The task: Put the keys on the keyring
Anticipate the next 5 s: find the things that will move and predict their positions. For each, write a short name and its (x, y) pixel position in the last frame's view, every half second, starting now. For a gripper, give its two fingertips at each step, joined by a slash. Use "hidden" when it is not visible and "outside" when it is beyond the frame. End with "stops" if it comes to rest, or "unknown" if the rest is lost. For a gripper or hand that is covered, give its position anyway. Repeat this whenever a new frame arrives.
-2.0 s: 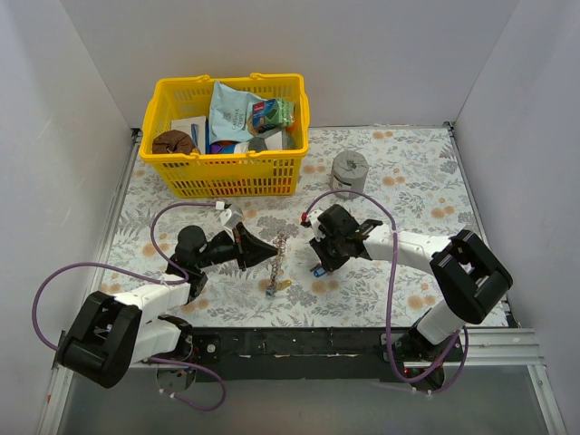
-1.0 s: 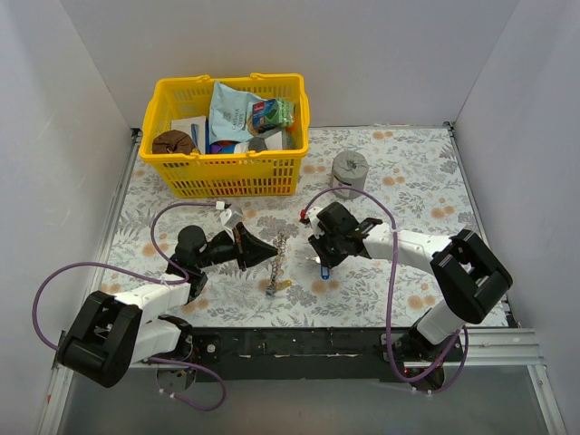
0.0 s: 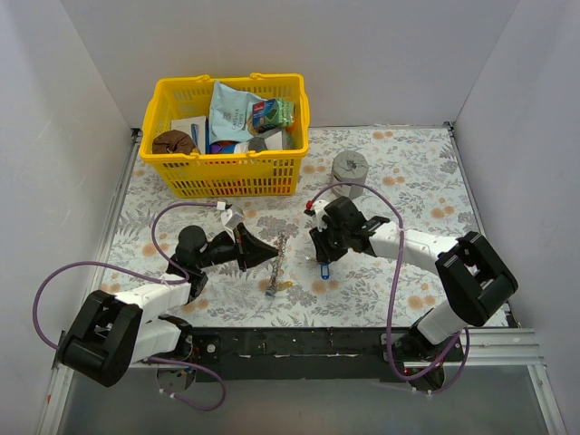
large metal keyring disc: (277, 261) (278, 261) (279, 261) (279, 261) (278, 261) (279, 261) (280, 262) (281, 263) (281, 265) (283, 269) (286, 271)
key with blue tag: (322, 267) (322, 267) (322, 268) (322, 264) (320, 253) (315, 249) (309, 255) (302, 262) (297, 263) (293, 263) (291, 265)
key with yellow tag: (278, 288) (281, 288) (284, 288) (285, 288) (285, 288) (285, 289) (283, 290) (281, 291) (288, 294) (290, 297) (285, 300)
robot's right gripper: (317, 259)/(322, 255) (320, 261)/(324, 259) (323, 263)/(323, 263) (323, 260)/(323, 260) (317, 250)/(317, 250) (323, 232)/(323, 232) (310, 247)/(310, 247) (301, 255)/(301, 255) (296, 256)/(296, 256) (291, 254)/(291, 254) (290, 257)/(290, 257)

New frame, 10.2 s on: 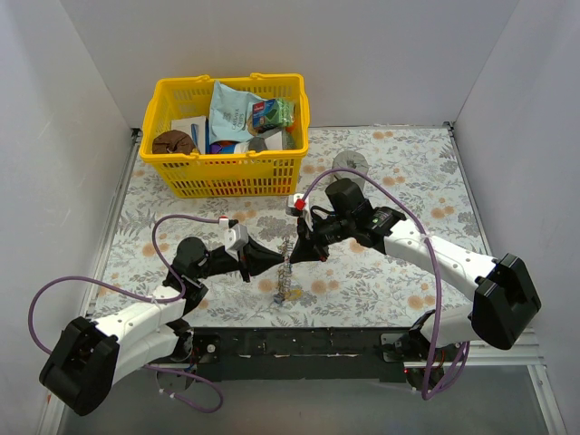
large metal keyring disc: (285, 268) (285, 270) (285, 270) (285, 271) (285, 271) (285, 271) (289, 273) (296, 276) (305, 280) (296, 280) (281, 284)
key with blue tag: (289, 267) (288, 270) (288, 271) (288, 271) (288, 271) (288, 272) (290, 273) (294, 275) (298, 275) (286, 289) (271, 315)
key with yellow tag: (287, 296) (290, 298) (290, 300) (288, 301) (288, 301) (289, 302) (292, 302) (298, 303) (306, 306) (291, 302) (270, 299)
robot's left gripper: (285, 258)/(285, 259) (285, 259)/(285, 261) (285, 259)/(285, 261) (285, 259)/(285, 261) (285, 259)/(285, 261) (285, 260)/(285, 261) (285, 259)/(286, 263) (287, 241)/(291, 259) (288, 245)/(292, 261) (283, 238)/(288, 254) (283, 245)/(288, 259)
robot's right gripper: (289, 259)/(289, 259) (292, 264)/(292, 257) (294, 267)/(293, 243) (289, 265)/(287, 252) (288, 265)/(287, 256) (286, 261)/(286, 261) (287, 262)/(287, 262) (297, 264)/(297, 264) (304, 272)/(304, 272) (282, 258)/(282, 258) (300, 288)/(300, 288)

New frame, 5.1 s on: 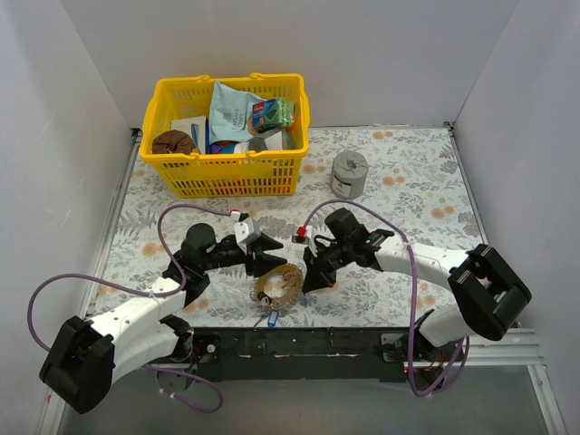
large metal keyring disc: (279, 285) (280, 284) (282, 284) (283, 284) (283, 285) (283, 285) (288, 283) stops
key with blue tag: (269, 318) (281, 315) (283, 317) (283, 318) (283, 318) (282, 318) (283, 316) stops
key with yellow tag: (267, 298) (270, 298) (274, 300) (274, 301) (275, 301) (275, 301) (282, 303) (290, 303) stops
robot's left gripper: (284, 247)/(288, 260) (294, 263)/(295, 274) (299, 280)/(298, 287) (302, 279)/(301, 286) (304, 282)/(304, 284) (301, 284)/(301, 285) (298, 275)/(298, 277) stops
robot's right gripper: (302, 289)/(302, 289) (302, 283)/(302, 283) (303, 283)/(303, 283) (304, 284)/(304, 284) (304, 285)/(304, 285) (305, 284)/(305, 274) (302, 280)/(301, 272) (301, 280)/(300, 273) (300, 280)/(299, 273) (299, 278)/(299, 277) (298, 275)/(298, 275)

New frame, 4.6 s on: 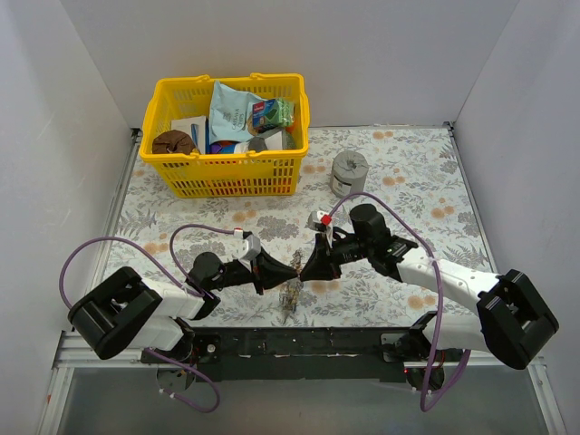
key with yellow tag: (288, 303) (285, 301) (283, 299) (280, 297) (279, 296) stops
robot's left gripper: (298, 273)/(299, 274) (298, 272)/(298, 274) (293, 250)/(298, 274) (302, 270)/(302, 285) (308, 274)/(307, 281) (308, 276)/(308, 280) (309, 274)/(308, 282) (307, 272)/(307, 278) stops

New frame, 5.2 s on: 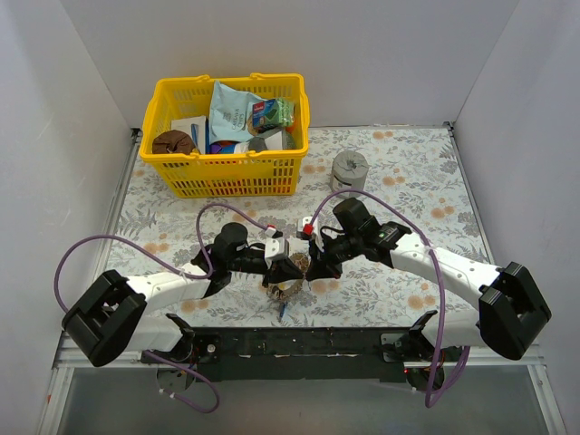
key with blue tag: (282, 311) (291, 311) (289, 309) (298, 312) (301, 313) (298, 314) (299, 314) (295, 312) (289, 311) (286, 311) (284, 311)
key with yellow tag: (277, 293) (283, 296) (290, 297) (297, 299) (300, 300) (297, 300) (298, 301) (296, 299) (292, 297) (290, 298) (288, 299)
robot's right gripper: (305, 277)/(305, 277) (304, 277)/(305, 269) (308, 268)/(309, 258) (304, 273)/(304, 263) (301, 271)/(301, 271) (301, 272)/(301, 272) (301, 275)/(301, 275) (300, 278)/(300, 275) (304, 279)/(304, 265) (301, 275)/(301, 268) (298, 272)/(298, 272)

